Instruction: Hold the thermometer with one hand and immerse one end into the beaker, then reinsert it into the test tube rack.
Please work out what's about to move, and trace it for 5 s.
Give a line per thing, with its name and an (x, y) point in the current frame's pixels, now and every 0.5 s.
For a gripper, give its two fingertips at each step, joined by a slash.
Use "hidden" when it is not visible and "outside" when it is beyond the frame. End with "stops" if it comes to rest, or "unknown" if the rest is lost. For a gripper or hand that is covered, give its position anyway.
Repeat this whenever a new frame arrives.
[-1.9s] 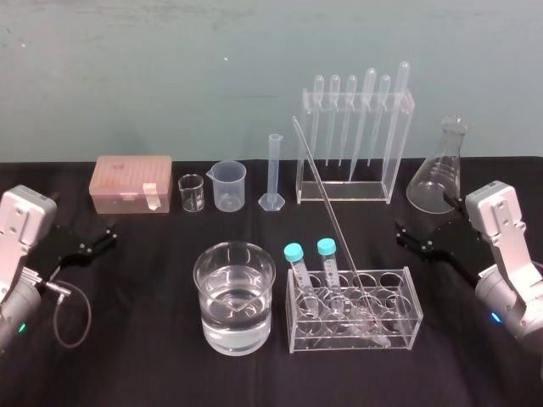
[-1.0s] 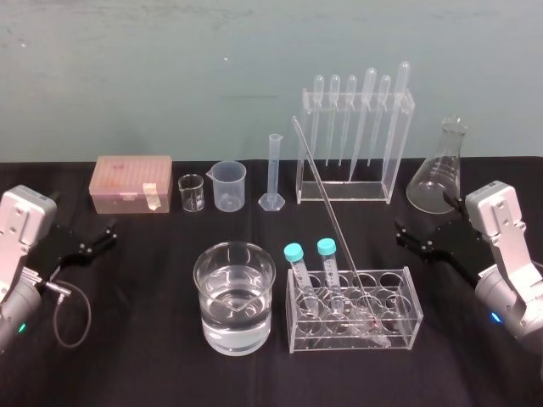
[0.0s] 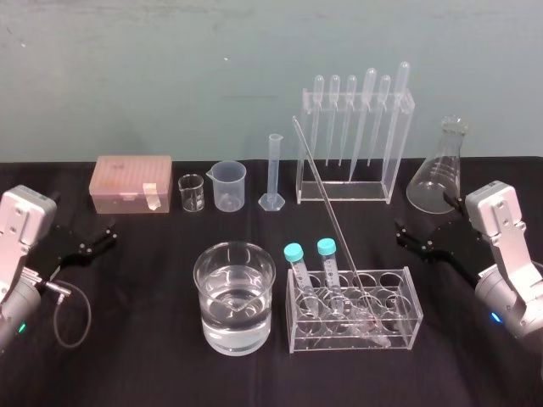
glass thermometer: (334, 220) (334, 220) (334, 220) (334, 220) (334, 220) (334, 220) (335, 220) (335, 219) (337, 210) (349, 199) (350, 177)
robot's right gripper: (390, 217)/(435, 193) (385, 212)/(428, 191) (359, 201)/(394, 175) (300, 191)/(332, 166) (278, 188)/(311, 162) (279, 183)/(312, 156) (283, 179)/(306, 160) (294, 173)/(301, 167) (298, 165)/(301, 162) (322, 152)/(325, 149) (349, 138)/(351, 136)

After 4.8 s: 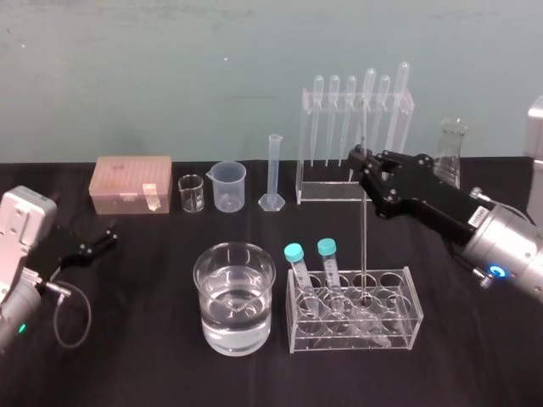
glass thermometer: (364, 200) (328, 142) (292, 85) (219, 151) (221, 220) stops
robot's right gripper: (341, 154)/(344, 152) (361, 66)/(364, 64) (275, 19)/(277, 17) (186, 116)/(188, 113) (189, 173)/(191, 170) (188, 178)/(190, 175) stops

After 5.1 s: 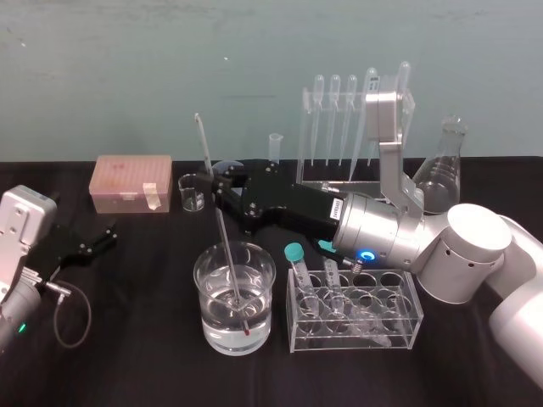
glass thermometer: (221, 224) (221, 224) (221, 223) (219, 224) (220, 224) (221, 224) (221, 222) (243, 110) (349, 61) (367, 135) (363, 167)
robot's right gripper: (187, 179)/(190, 176) (186, 179)/(188, 175) (187, 178)/(189, 175) (185, 178)/(187, 175) (186, 179)/(188, 176) (187, 179)/(189, 176) (188, 177)/(190, 174) (209, 55)/(212, 52) outside (353, 82)/(355, 80) (346, 114)/(348, 112)

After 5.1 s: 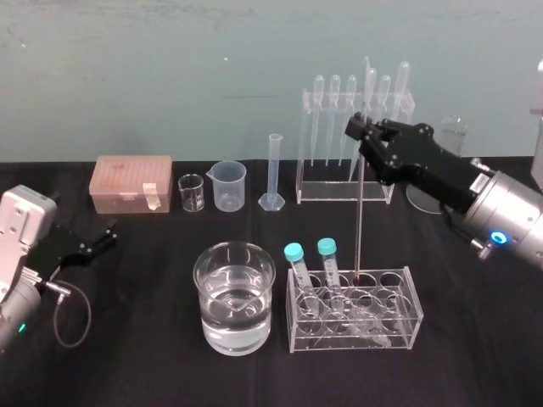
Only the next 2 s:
glass thermometer: (361, 171) (357, 202) (356, 215) (350, 216) (342, 218)
robot's right gripper: (342, 120)/(345, 118) (331, 156)/(333, 154) (329, 162)/(332, 160) (324, 163)/(333, 158) (314, 168)/(339, 151)

